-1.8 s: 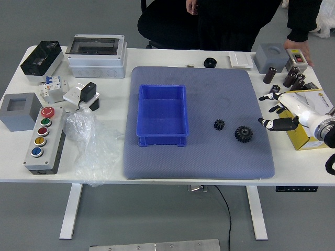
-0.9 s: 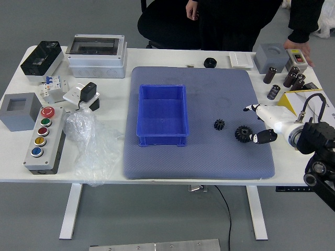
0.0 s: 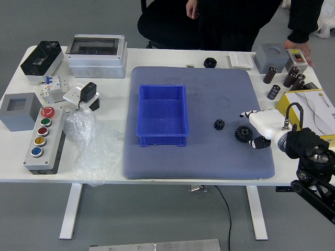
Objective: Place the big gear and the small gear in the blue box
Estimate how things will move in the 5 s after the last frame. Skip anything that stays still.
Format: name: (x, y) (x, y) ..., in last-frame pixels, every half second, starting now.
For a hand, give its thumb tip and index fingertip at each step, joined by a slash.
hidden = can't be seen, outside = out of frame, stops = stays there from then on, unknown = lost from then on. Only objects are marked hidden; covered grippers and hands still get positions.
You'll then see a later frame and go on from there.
big black gear: (243, 134) (243, 134) (243, 134) (243, 134) (244, 135) (245, 130) (247, 121) (230, 101) (194, 95) (180, 104) (167, 113)
white and black robot hand: (250, 142)/(240, 116) (248, 144)/(240, 121) (247, 145)/(239, 125) (245, 144)/(237, 126) (245, 145)/(237, 128) (244, 139)/(239, 122) (247, 130)/(241, 112) (230, 111)/(224, 92) (193, 105)/(187, 86) (179, 114)/(173, 96) (166, 120)/(160, 103)

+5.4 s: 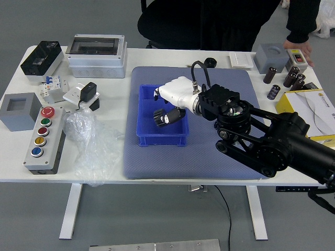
big black gear: (160, 118) (170, 128) stops
white and black robot hand: (161, 120)/(155, 99) (166, 119)/(160, 84) (200, 113)/(200, 86) (218, 128)/(216, 109) (221, 132)/(215, 115) (219, 130)/(212, 115) (218, 131)/(211, 117) (220, 132)/(213, 118) stops

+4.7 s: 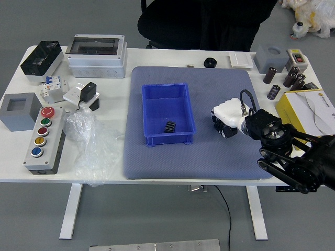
small black gear: (219, 125) (219, 125) (221, 122) (229, 113) (229, 99) (203, 91) (181, 96) (180, 113) (183, 122) stops
white and black robot hand: (220, 131)/(214, 120) (220, 131)/(214, 120) (221, 128)/(216, 117) (229, 118)/(224, 107) (231, 105)/(225, 93) (206, 97)/(199, 85) (182, 102)/(175, 90) (176, 110)/(172, 97) (179, 109)/(177, 86) (210, 90)/(210, 67) (236, 64)/(238, 49)
human hand on the right: outside (251, 47)/(254, 50) (247, 48)/(252, 51) (247, 49)/(253, 51) (249, 49)/(255, 51) (246, 49)/(253, 51) (245, 50)/(252, 51) (241, 46)/(246, 51) (221, 44)/(225, 51) (173, 42)/(174, 47) (126, 29)/(123, 33)

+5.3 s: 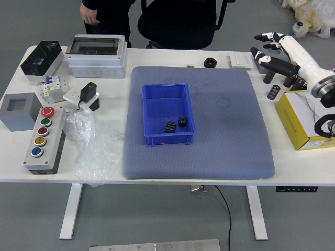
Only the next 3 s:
white and black robot hand: (252, 49)/(255, 38) (285, 24)/(272, 17) (315, 8)/(291, 5) (332, 4)/(305, 0) stops
human hand on the left: outside outside outside outside outside (66, 3)/(68, 6) (55, 9)/(59, 14)
human hand on the right: (98, 22)/(92, 24) (64, 22)/(58, 25) (47, 27)/(40, 30) outside (152, 6)/(154, 8) (140, 15)/(142, 17) (131, 20)/(134, 26)

